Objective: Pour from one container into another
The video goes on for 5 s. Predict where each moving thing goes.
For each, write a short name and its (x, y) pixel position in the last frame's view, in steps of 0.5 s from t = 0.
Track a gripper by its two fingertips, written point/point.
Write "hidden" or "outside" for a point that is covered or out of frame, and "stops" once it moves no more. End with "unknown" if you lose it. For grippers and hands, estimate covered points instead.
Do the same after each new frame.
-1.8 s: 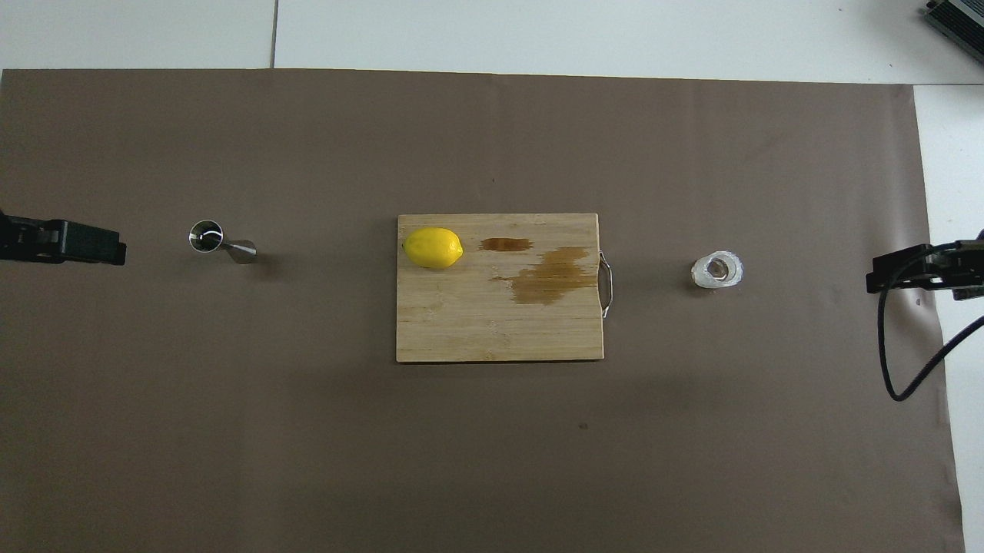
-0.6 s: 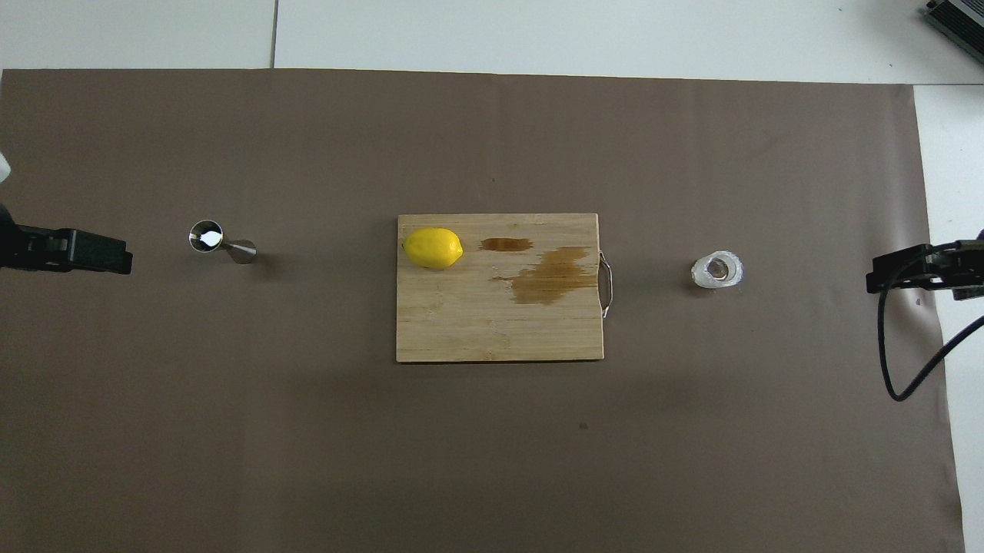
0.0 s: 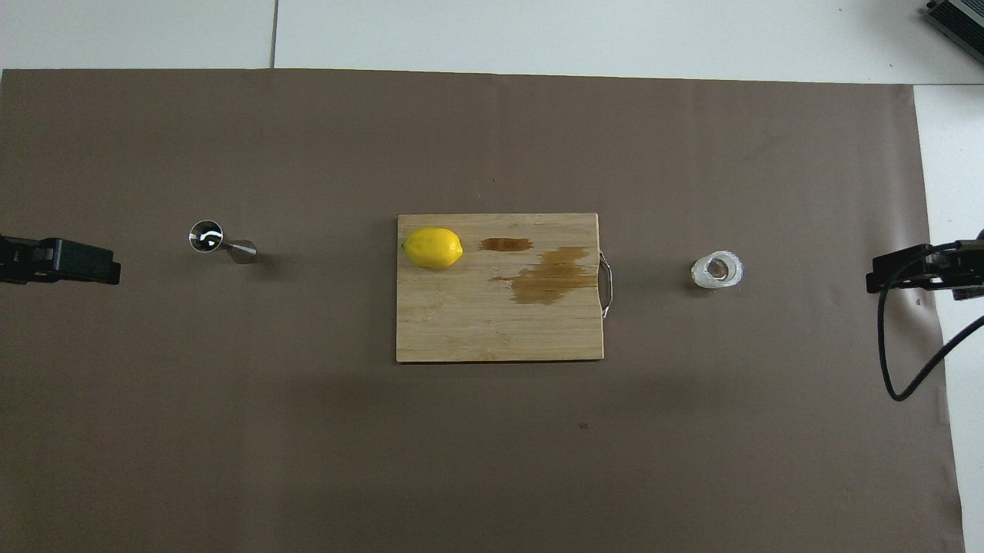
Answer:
robot's left gripper: (110, 272)/(23, 273) (80, 221)/(5, 243) (85, 169)/(40, 220) (97, 166)/(93, 234) (137, 206)/(147, 265) (165, 220)/(180, 273) (193, 218)/(209, 272) (196, 218)/(213, 271) (195, 217)/(214, 269) (203, 217)/(222, 265) (205, 218)/(221, 260)

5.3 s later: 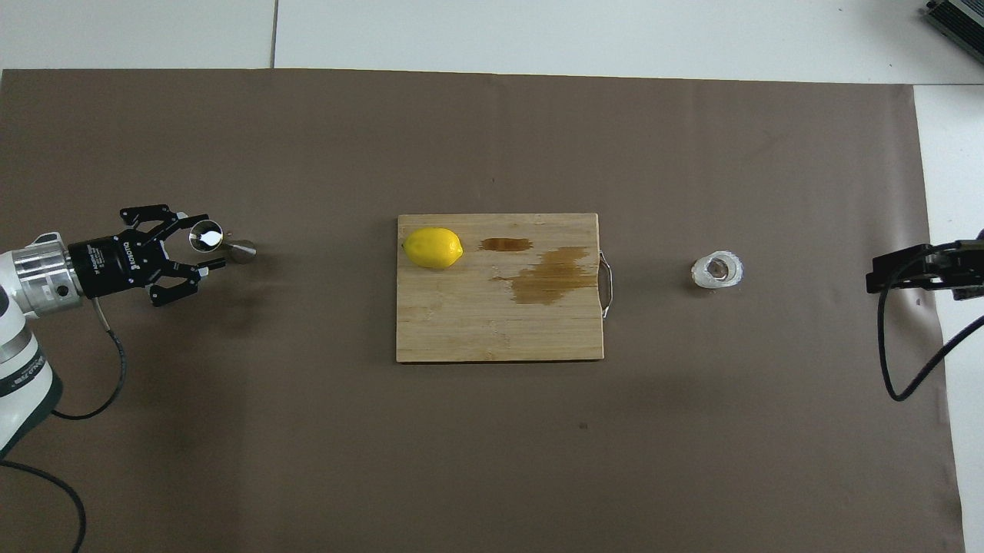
steel jigger: (221, 243) (221, 243) (221, 241) (229, 217) (290, 201) (388, 195) (470, 219) (532, 238) (548, 246) (555, 252) (557, 253)
robot's left gripper: (204, 218)/(220, 258) (207, 218)/(221, 250) (209, 220)/(221, 247) (215, 193)/(226, 221) (277, 172)/(288, 202) (377, 166)/(392, 195) (464, 191)/(487, 215) (528, 215)/(550, 239) (554, 224)/(573, 250) stops

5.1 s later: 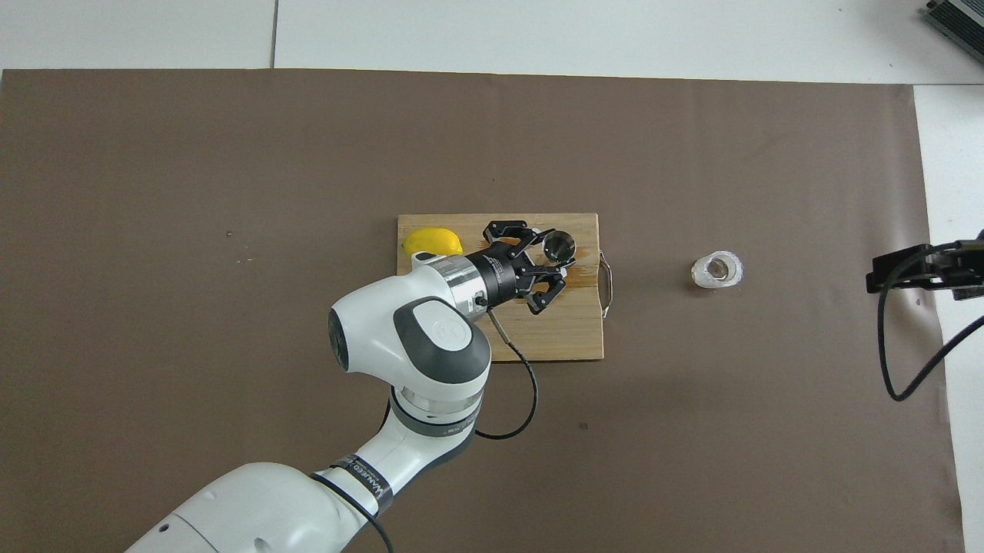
robot's left gripper: (553, 230)/(570, 255) (550, 229)/(568, 254) (533, 216)/(564, 261) (523, 217)/(553, 266) (518, 241)/(543, 291) (494, 236)/(513, 292) (449, 224)/(457, 284) (378, 234)/(365, 293) (308, 231)/(279, 286) (226, 217)/(182, 264) (165, 202)/(101, 230)
robot's right gripper: (956, 288)/(874, 282) (956, 288)/(874, 282) (956, 288)/(874, 282) (956, 288)/(874, 282) (956, 288)/(874, 282) (956, 288)/(874, 282) (955, 293)/(873, 287) (901, 277)/(843, 313) (846, 259)/(823, 317) (780, 238)/(766, 291) (735, 248)/(728, 300)

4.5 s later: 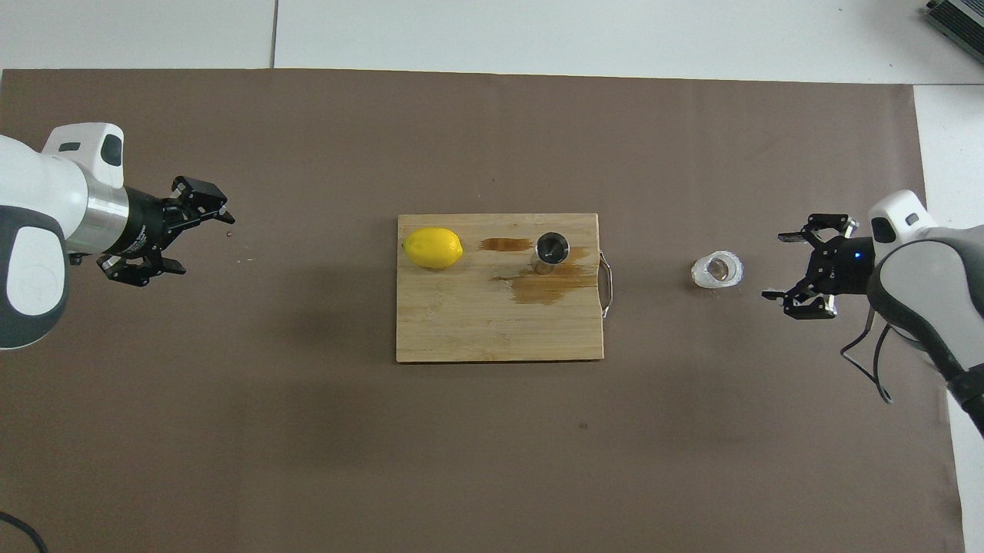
small clear glass: (716, 270) (716, 270) (716, 271) (714, 273) (702, 266) (677, 246) (642, 235) (616, 230) (598, 227) (586, 231) (577, 237)
robot's left gripper: (225, 217)/(180, 264) (164, 202)/(100, 229) (142, 222)/(62, 235) (116, 248)/(29, 256) (112, 263)/(23, 268) (100, 265)/(9, 269) stops
robot's right gripper: (778, 238)/(764, 291) (734, 248)/(727, 300) (710, 254)/(705, 304) (706, 259)/(702, 295) (686, 252)/(684, 280) (672, 235)/(670, 265) (640, 223)/(635, 254) (629, 215)/(621, 248) (607, 214)/(599, 247) (605, 213)/(597, 245) (594, 214)/(589, 246)

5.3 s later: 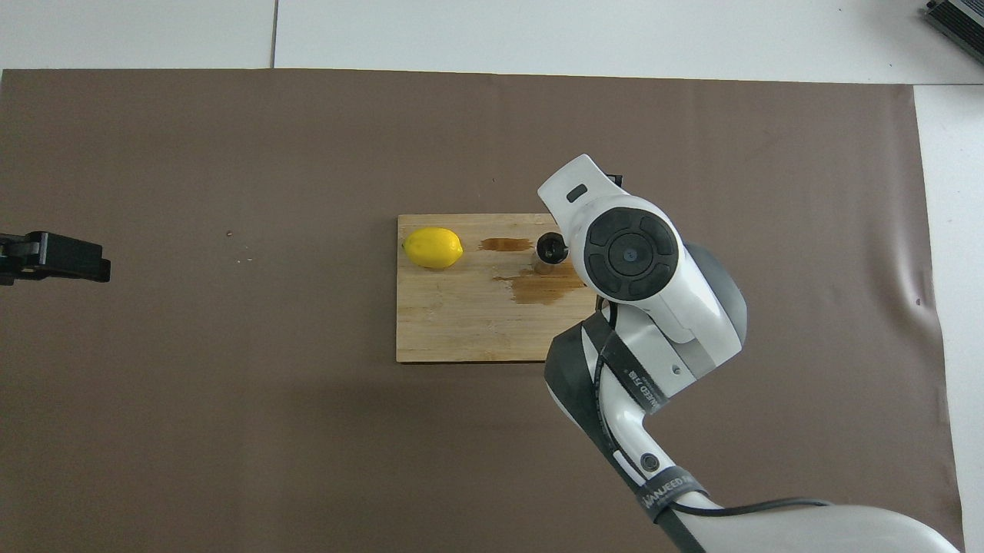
small clear glass: hidden hidden hidden (595, 230) (595, 230) (595, 230) (595, 229) (593, 227) hidden hidden (629, 197)

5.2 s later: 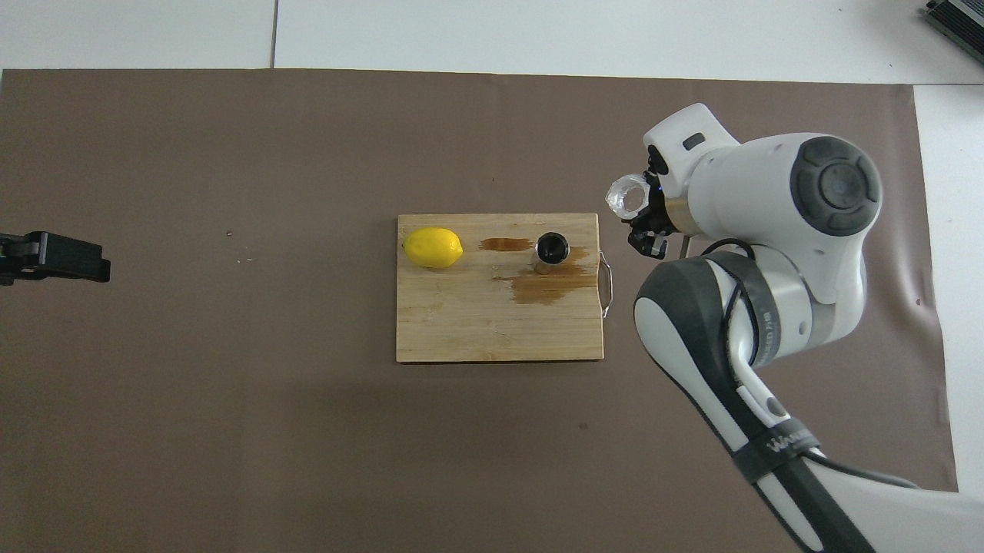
small clear glass: (629, 197) (693, 219) (731, 267) (722, 273) (715, 278) stops
robot's right gripper: (637, 183)/(628, 216) (694, 206)/(686, 237) (725, 251)/(719, 281) (716, 257)/(710, 285) (710, 263)/(705, 290) (716, 250)/(707, 302) (711, 257)/(704, 309) (730, 249)/(720, 305) (792, 250)/(770, 304) (858, 264)/(805, 296) (928, 288)/(851, 287)

